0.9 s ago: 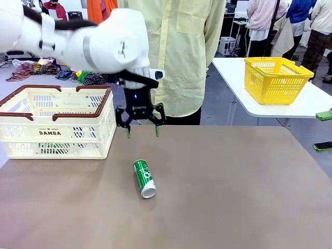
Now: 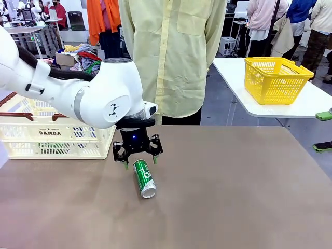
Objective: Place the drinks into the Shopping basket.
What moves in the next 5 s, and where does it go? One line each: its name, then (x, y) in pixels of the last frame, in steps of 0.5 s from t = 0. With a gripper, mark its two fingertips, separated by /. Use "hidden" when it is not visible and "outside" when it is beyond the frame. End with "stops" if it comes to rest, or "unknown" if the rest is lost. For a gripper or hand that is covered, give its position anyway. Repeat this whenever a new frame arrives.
green soda can: (144, 179) (144, 179) (144, 179) (144, 179) (144, 180) (143, 171) (113, 118) (97, 105) (82, 97) (58, 76) (44, 87)
robot's left gripper: (154, 162)/(129, 167) (153, 168)/(128, 175) (152, 170)/(128, 177) (152, 172)/(130, 178) (149, 175)/(135, 179) (151, 169)/(136, 172) (128, 115)/(112, 114) (98, 103)/(83, 101) (98, 101)/(83, 98) (68, 71)/(53, 71) (54, 89)/(41, 89)

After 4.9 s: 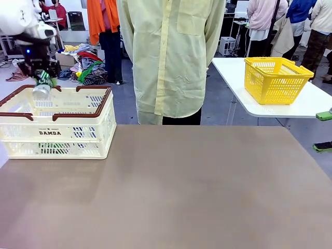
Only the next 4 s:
green soda can: (44, 85) (45, 97) (45, 109) (52, 134) (54, 145) stops
robot's left gripper: (55, 84)/(41, 84) (56, 103)/(43, 103) (57, 111)/(44, 112) (58, 112)/(42, 112) (60, 104)/(38, 104) (62, 76)/(41, 83) outside outside outside

